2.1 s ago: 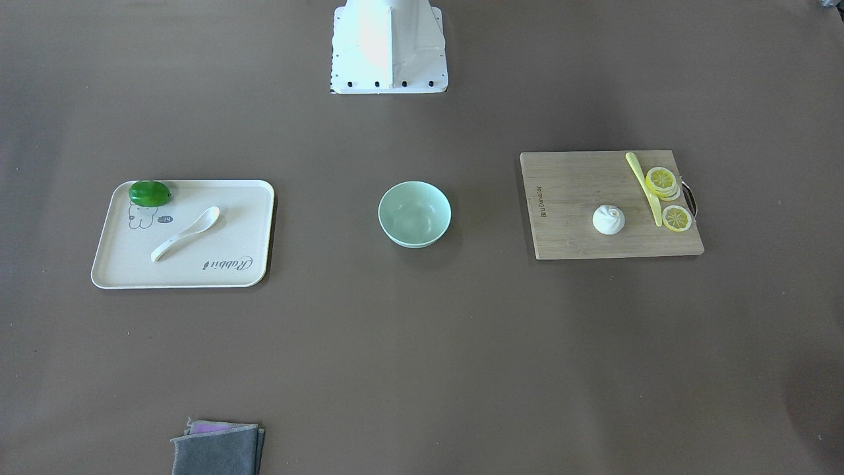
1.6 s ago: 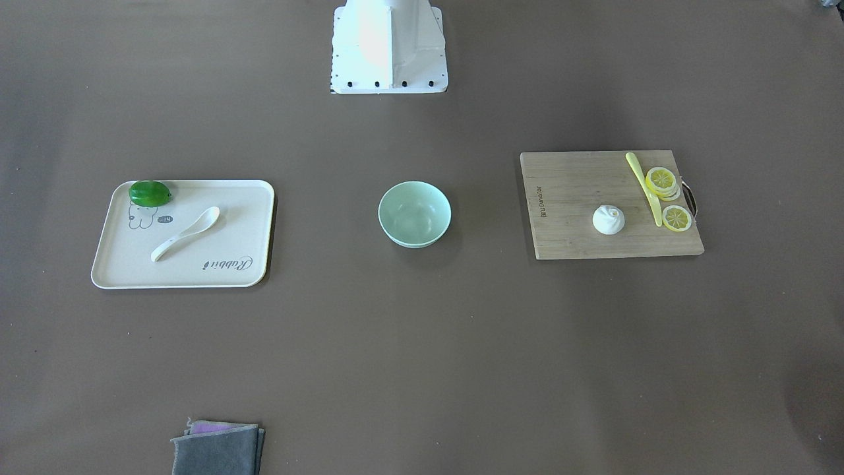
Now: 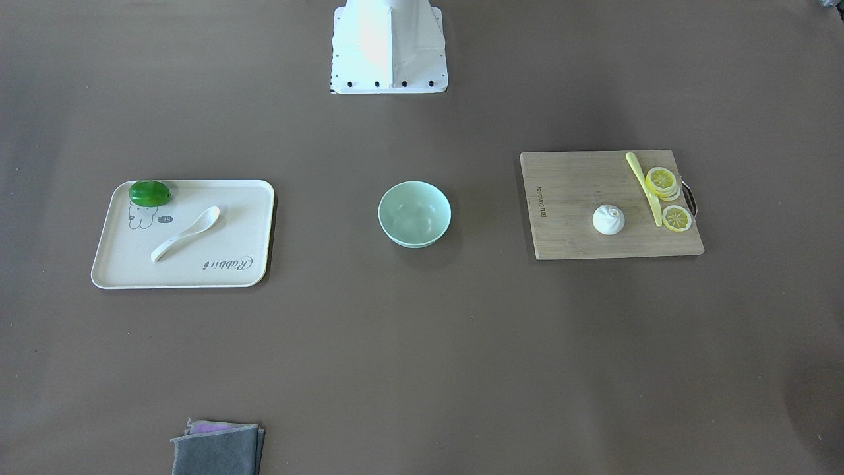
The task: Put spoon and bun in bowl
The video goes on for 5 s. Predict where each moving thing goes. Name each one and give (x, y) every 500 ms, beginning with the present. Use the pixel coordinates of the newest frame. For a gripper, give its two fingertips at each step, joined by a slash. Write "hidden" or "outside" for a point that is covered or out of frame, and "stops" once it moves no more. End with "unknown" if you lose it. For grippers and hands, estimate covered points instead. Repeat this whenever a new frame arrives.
white ceramic spoon: (187, 232) (187, 232) (187, 232) (187, 232) (187, 232) (187, 232) (187, 232) (187, 232) (186, 231) (183, 228) (205, 219)
robot's left gripper: outside outside outside/(841, 173) (835, 218)/(785, 209) (826, 226)/(778, 224) stops
robot's right gripper: outside outside outside (25, 215)/outside (118, 229)/(68, 223) (179, 246)/(135, 233) (184, 249)/(147, 233) (185, 248)/(155, 234) (186, 247)/(160, 235) (180, 243)/(172, 240) (182, 240)/(179, 238)

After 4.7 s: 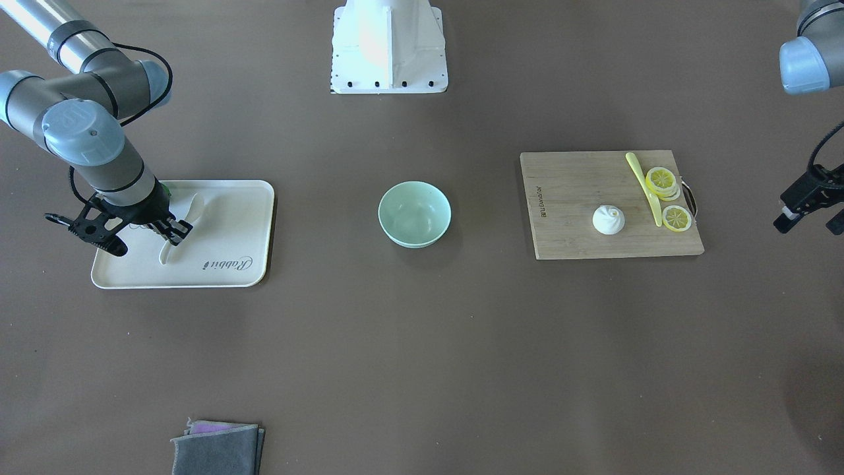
white ceramic spoon: (182, 227) (217, 215) (253, 203) (285, 192) (301, 190) (323, 190) (345, 190) (366, 190) (382, 202) (397, 214) (412, 227)
white steamed bun: (608, 219) (608, 219) (608, 219) (608, 219) (608, 219) (604, 213) (600, 207) (596, 201) (594, 201) stops
robot's left gripper: (831, 231)/(781, 229) (823, 231)/(773, 229) (753, 227)/(704, 221) (671, 215)/(625, 210) (636, 215)/(593, 211) (630, 222)/(591, 218) (606, 215)/(597, 214) (601, 204)/(593, 202) stops
robot's right gripper: (179, 242)/(175, 240) (188, 236)/(184, 235) (234, 223)/(230, 222) (284, 210)/(280, 209) (300, 209)/(295, 208) (305, 208)/(301, 208) (321, 205)/(317, 205) (368, 205)/(364, 205) (394, 220)/(390, 221) (415, 229)/(411, 230) (419, 234)/(411, 235)

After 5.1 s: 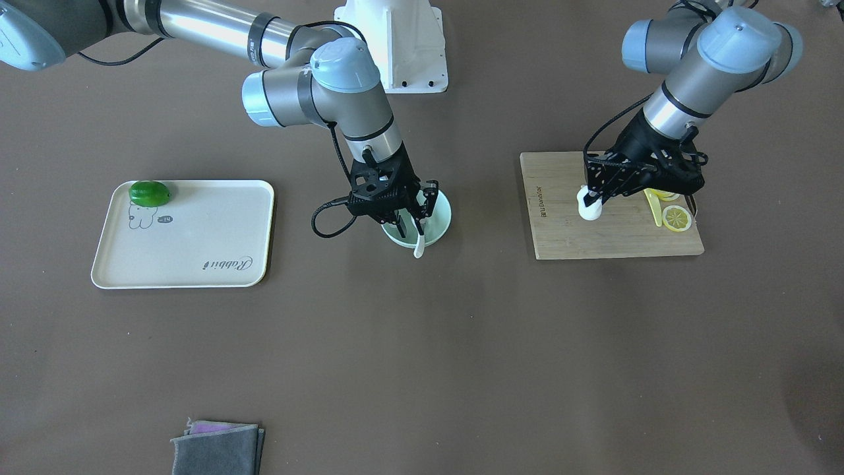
white steamed bun: (589, 203) (520, 207) (448, 211) (423, 206) (420, 202) (424, 207) stops
robot's left gripper: (593, 206)/(587, 205) (529, 211)/(522, 210) (446, 212)/(440, 211) (418, 214)/(410, 213) (430, 202)/(391, 197) (440, 205)/(395, 200) (554, 227)/(503, 226) (798, 226)/(734, 219) outside outside outside
robot's right gripper: (422, 234)/(408, 236) (406, 241)/(356, 248) (289, 246)/(233, 255) (239, 247)/(184, 255) (224, 245)/(168, 252) (191, 245)/(134, 254) (103, 247)/(43, 258) outside outside outside outside

